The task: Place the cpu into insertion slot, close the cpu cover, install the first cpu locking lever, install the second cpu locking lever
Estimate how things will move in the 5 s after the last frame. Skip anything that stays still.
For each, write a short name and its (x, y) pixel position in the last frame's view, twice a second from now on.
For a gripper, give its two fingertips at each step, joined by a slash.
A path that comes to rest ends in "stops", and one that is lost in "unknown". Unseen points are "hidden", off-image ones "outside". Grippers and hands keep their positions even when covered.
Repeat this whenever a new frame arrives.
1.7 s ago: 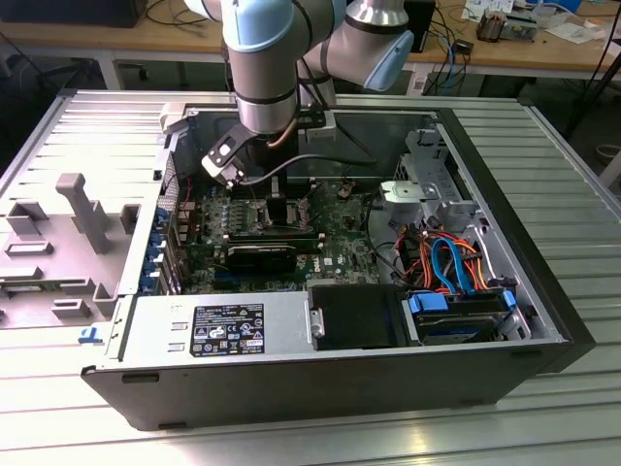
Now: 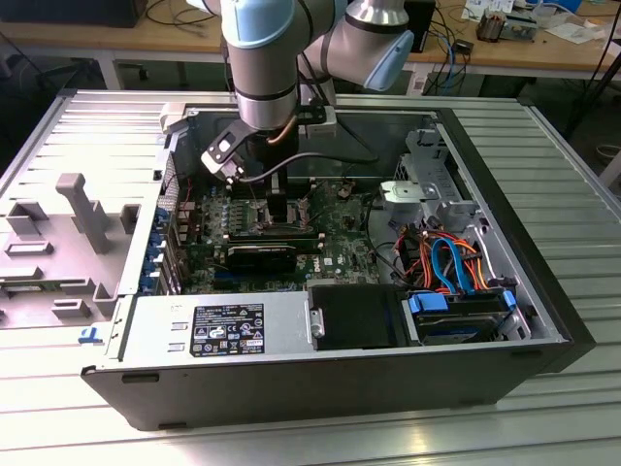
gripper: (281, 219)/(280, 197) (281, 216)/(280, 201) (280, 209)/(280, 207) (280, 209)/(280, 208) (280, 209)/(280, 209) (280, 205)/(280, 205) (279, 204)/(279, 204) (274, 204)/(274, 204) (275, 206)/(275, 205) stops

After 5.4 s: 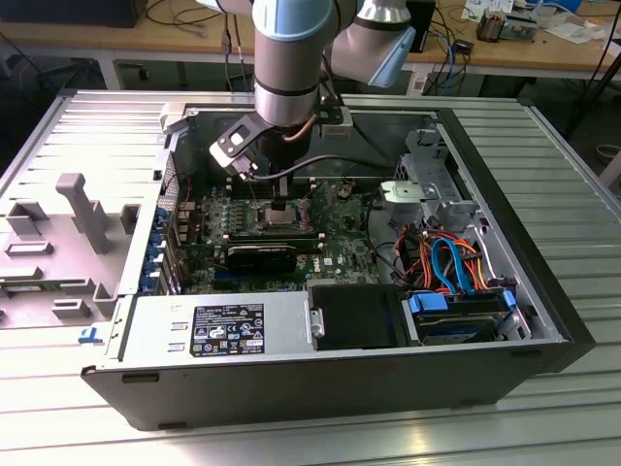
gripper: (279, 207)/(279, 207) (279, 204)/(279, 204) (279, 199)/(279, 199) (279, 197)/(279, 196) (279, 197)/(279, 196) (279, 197)/(279, 196) (281, 198)/(281, 198) (295, 198)/(295, 198) (301, 194)/(301, 193) (307, 192)/(307, 192) (316, 191)/(316, 191)

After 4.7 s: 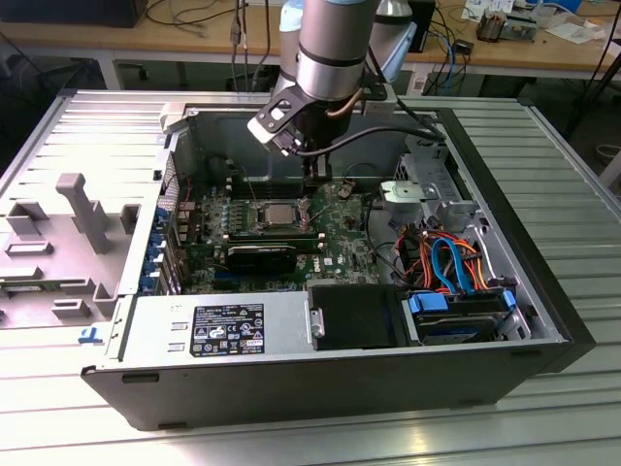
gripper: (310, 192)/(310, 191) (320, 191)/(320, 191) (332, 190)/(332, 190) (340, 190)/(340, 190) (343, 191)/(343, 191) (342, 191)/(341, 190) (335, 191)/(335, 190) (332, 191)/(332, 190) (327, 191)/(327, 190) stops

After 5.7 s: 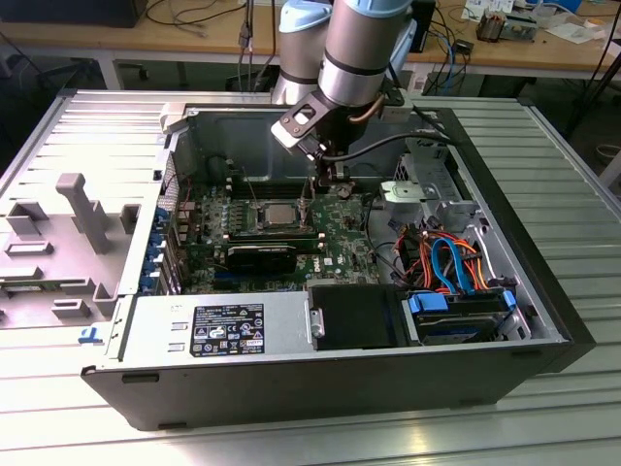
metal CPU socket cover: (307, 198) (306, 198) (304, 198) (303, 198) (299, 200) (284, 210) stops
gripper: (320, 191)/(320, 191) (318, 191)/(318, 191) (316, 191)/(316, 191) (315, 191)/(315, 191) (313, 191)/(313, 191) (311, 191)/(311, 191) (310, 192)/(310, 191) (309, 192)/(309, 191) stops

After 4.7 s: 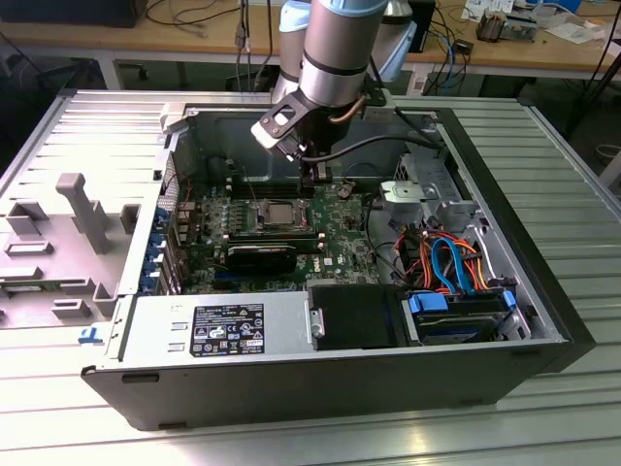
gripper: (306, 192)/(306, 192) (304, 192)/(304, 192) (302, 192)/(302, 192) (298, 192)/(298, 192) (297, 193)/(296, 193) (293, 194)/(293, 194) (277, 208)/(277, 208) (272, 212)/(272, 211) (272, 214)/(272, 213) (272, 210)/(272, 210) (274, 207)/(274, 207)

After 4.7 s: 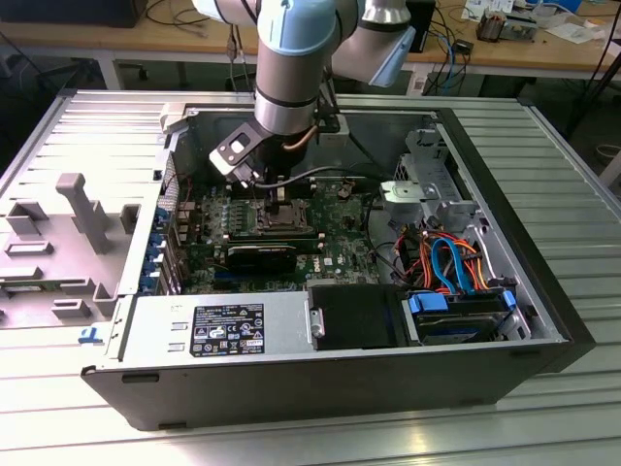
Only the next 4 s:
gripper: (273, 209)/(273, 208) (277, 207)/(277, 206) (281, 205)/(281, 204) (281, 199)/(281, 199) stops

